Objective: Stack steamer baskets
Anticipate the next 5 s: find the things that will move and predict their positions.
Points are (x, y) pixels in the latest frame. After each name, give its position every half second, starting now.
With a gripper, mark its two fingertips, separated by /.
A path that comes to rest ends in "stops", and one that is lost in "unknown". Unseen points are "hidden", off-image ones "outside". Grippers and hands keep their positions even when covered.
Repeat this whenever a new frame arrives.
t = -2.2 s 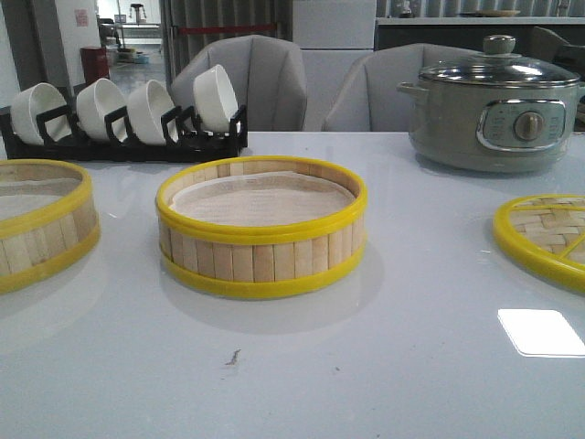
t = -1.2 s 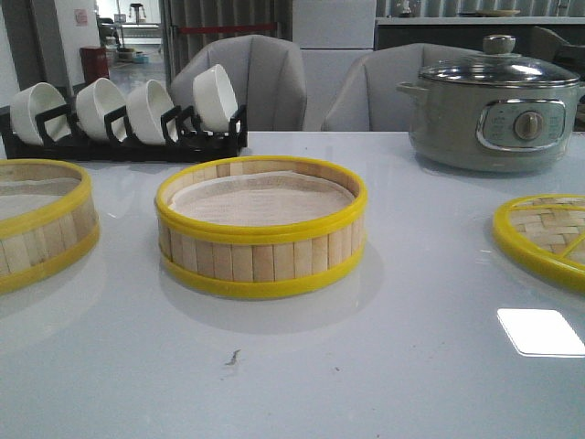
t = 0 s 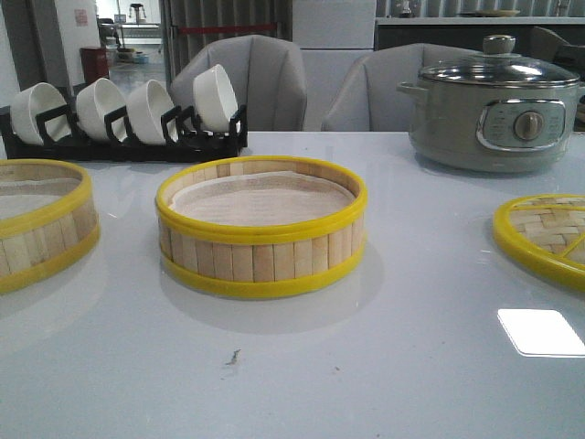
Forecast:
bamboo steamer basket with yellow rims: (4, 225) (4, 225) (4, 225) (4, 225) (18, 214) (111, 179) (228, 156) (245, 166) (254, 171) (257, 171) (260, 173)
robot's left gripper: outside outside (62, 178)/(102, 171) (86, 225)/(123, 223) (102, 232)/(113, 231) (198, 142)/(209, 141) (341, 155)/(354, 156) (360, 184)/(372, 184) (362, 183)/(375, 184) (372, 185)/(385, 185) (366, 180)/(394, 181)

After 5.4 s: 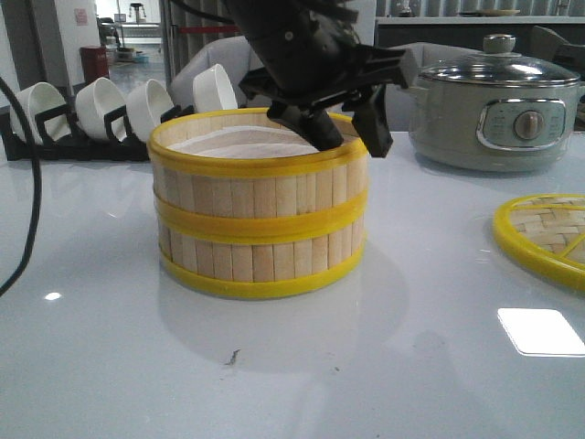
robot's left gripper: (357, 171)/(396, 172) outside outside outside outside outside stops

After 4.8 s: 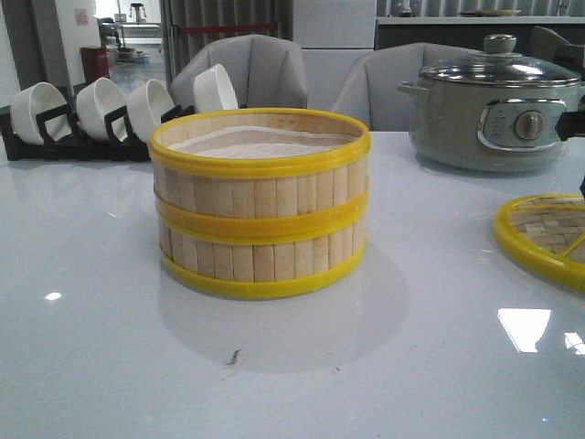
woven steamer lid with yellow rim: (583, 241) (583, 241) (583, 241) (563, 159) (408, 54) (274, 92) (261, 126) stops
robot's right gripper: outside outside outside outside outside (276, 46)/(298, 45) (265, 76)/(285, 74) (263, 77)/(283, 76) (255, 51)/(295, 48) outside outside

